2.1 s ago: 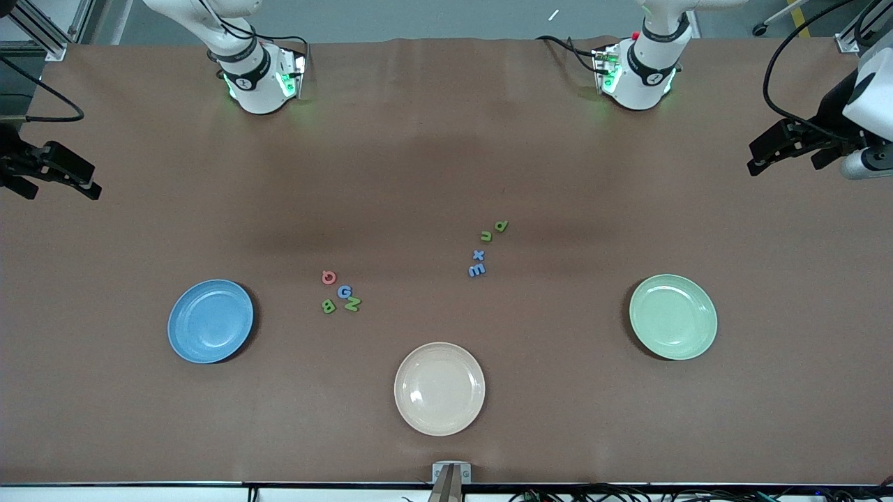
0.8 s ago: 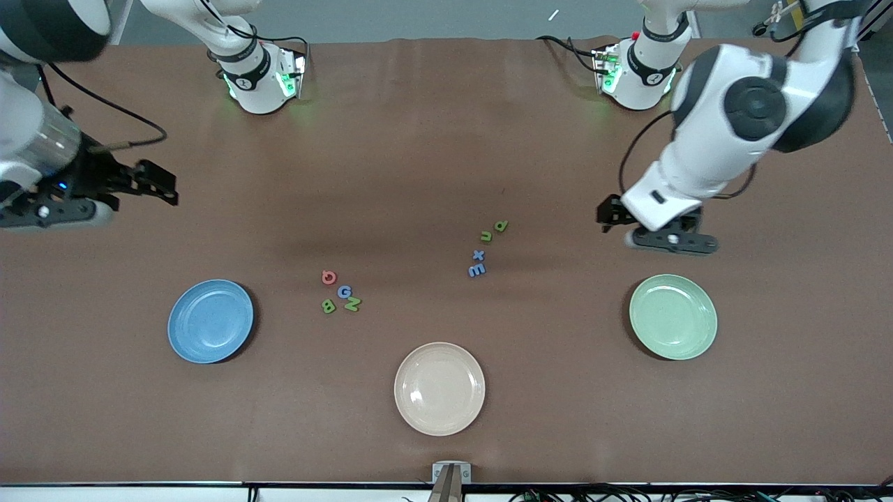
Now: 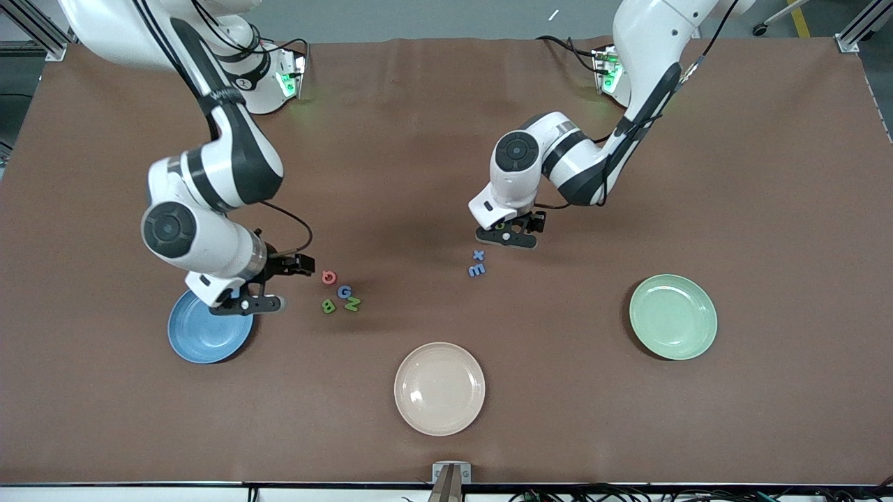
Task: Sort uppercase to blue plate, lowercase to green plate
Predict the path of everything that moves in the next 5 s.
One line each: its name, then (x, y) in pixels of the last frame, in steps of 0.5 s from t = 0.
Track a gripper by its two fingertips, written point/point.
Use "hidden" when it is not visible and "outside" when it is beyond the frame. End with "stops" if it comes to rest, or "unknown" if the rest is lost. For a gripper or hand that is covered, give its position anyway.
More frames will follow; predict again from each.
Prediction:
red letter Q: (329, 278) hidden hidden hidden (329, 278) (329, 280) (320, 284) (285, 300) (250, 316) (232, 325) (239, 323)
robot's left gripper: (494, 227)/(526, 232) (497, 227)/(523, 231) (491, 222)/(515, 227) (485, 222)/(506, 228) (500, 227)/(510, 229) (568, 269)/(579, 269) (648, 303)/(660, 302) (653, 317)/(677, 313) (587, 292)/(627, 295) (519, 263)/(554, 269) (475, 234)/(505, 237)
robot's right gripper: (266, 274)/(307, 271) (304, 284)/(342, 279) (296, 286)/(333, 280) (301, 282)/(337, 276) (307, 280)/(337, 276) (310, 279)/(336, 274) (316, 278)/(330, 276) (287, 305)/(301, 302) (207, 325)/(222, 319) (198, 327)/(230, 313) (247, 315)/(286, 305)

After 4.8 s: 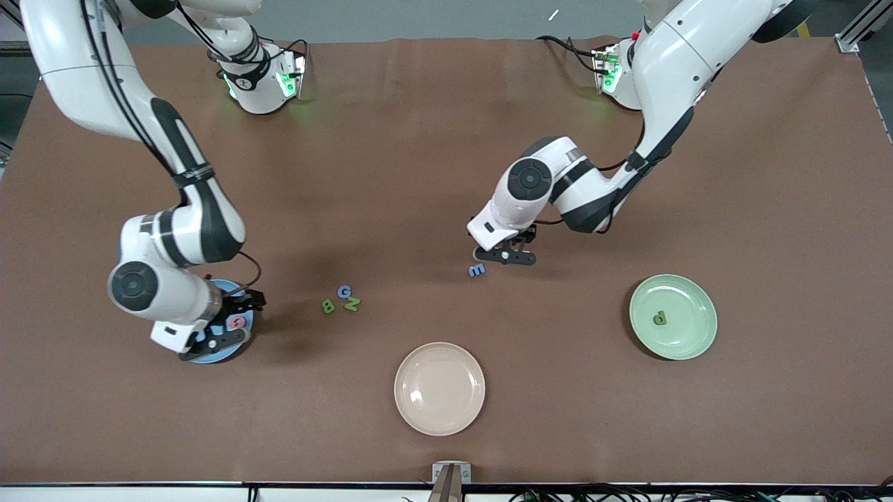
blue letter G: (345, 291) (345, 291) hidden hidden hidden hidden hidden (216, 326) hidden (216, 326) (216, 326)
robot's left gripper: (479, 238)/(511, 241) (475, 232)/(500, 236) (476, 233)/(498, 235) (477, 236)/(498, 238) (489, 246)/(499, 246) (563, 289)/(573, 288) (644, 315)/(655, 315) (665, 319)/(694, 320) (628, 313)/(671, 316) (547, 288)/(587, 289) (486, 257)/(520, 258)
robot's right gripper: (221, 322)/(259, 308) (296, 305)/(334, 303) (326, 296)/(361, 294) (332, 290)/(359, 289) (336, 292)/(352, 291) (322, 303)/(336, 302) (234, 322)/(249, 317) (185, 325)/(205, 315) (199, 328)/(236, 309) (269, 316)/(307, 301) (308, 315)/(342, 301)

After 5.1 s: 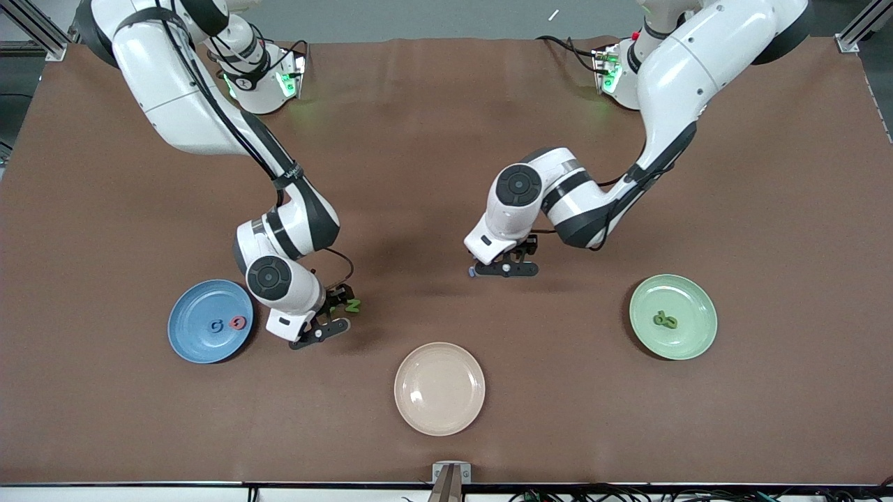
robot's left gripper: (482, 255)/(516, 255) (464, 254)/(494, 254) (467, 255)/(491, 255) (470, 256)/(486, 256) (484, 267)/(494, 266) (522, 282)/(533, 281) (601, 311)/(613, 310) (662, 313)/(674, 313) (650, 313)/(685, 312) (576, 298)/(616, 294) (501, 272)/(538, 271)
robot's right gripper: (310, 315)/(344, 301) (319, 312)/(341, 303) (319, 312)/(333, 307) (294, 319)/(305, 315) (217, 321)/(227, 314) (201, 313)/(225, 296) (264, 306)/(302, 297) (325, 297)/(362, 301) (339, 301)/(371, 305) (342, 304)/(360, 306) (346, 305)/(357, 306)

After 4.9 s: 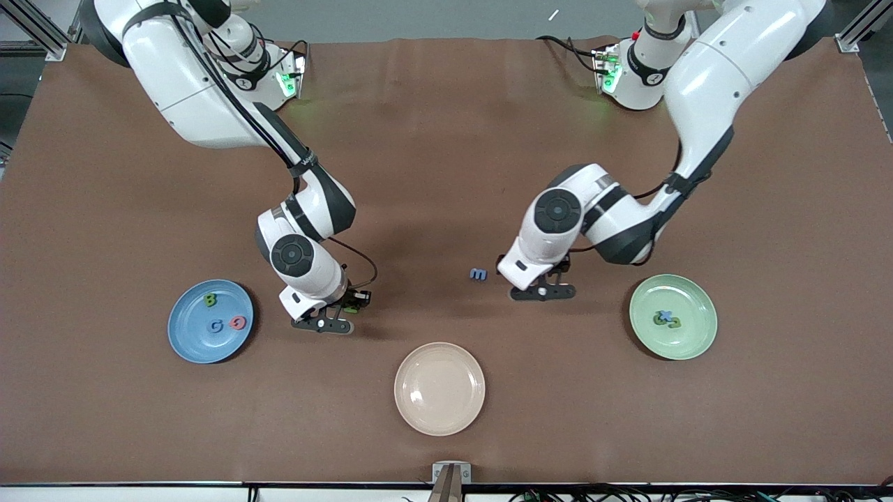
green letter N: (350, 305) (352, 307) (354, 308) (355, 309) (355, 310) (353, 311) hidden hidden (219, 308) stops
blue letter m: (477, 273) hidden hidden hidden hidden hidden hidden hidden hidden hidden (690, 319)
robot's left gripper: (509, 274)/(546, 272) (471, 267)/(506, 270) (459, 267)/(492, 271) (462, 268)/(492, 273) (464, 270)/(489, 275) (469, 276)/(484, 278) (507, 302)/(523, 302) (583, 320)/(600, 319) (650, 323)/(668, 321) (672, 312)/(690, 311) (690, 313)/(730, 310)
robot's right gripper: (345, 305)/(358, 306) (348, 306)/(354, 306) (339, 305)/(360, 307) (349, 301)/(371, 304) (347, 305)/(366, 308) (348, 310)/(361, 312) (283, 323)/(298, 322) (213, 322)/(227, 317) (207, 310)/(231, 299) (170, 313)/(210, 296) (101, 266)/(152, 257)

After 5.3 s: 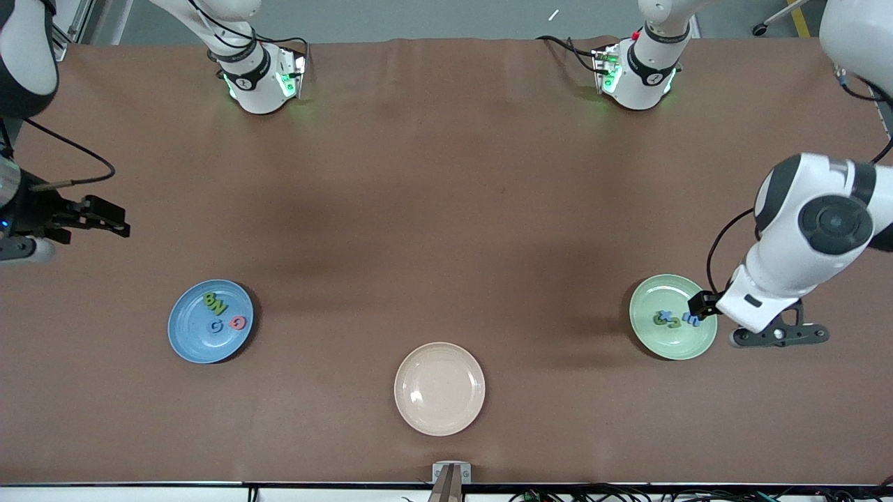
robot's left gripper: (701, 316)/(752, 312) (711, 286)/(767, 279) (732, 241)/(793, 233) (751, 184)/(814, 179) (769, 144)/(830, 141) (743, 142)/(802, 142) (736, 135)/(795, 135) (743, 133)/(803, 133) (749, 144)/(809, 144) (751, 144)/(812, 144) unknown
robot's right gripper: (73, 239)/(127, 233) (34, 205)/(94, 199) (33, 200)/(94, 193) (37, 201)/(98, 194) (25, 202)/(87, 198) (33, 214)/(95, 208) (33, 210)/(93, 203) (35, 211)/(95, 204) (37, 196)/(97, 189) (30, 193)/(90, 188) unknown

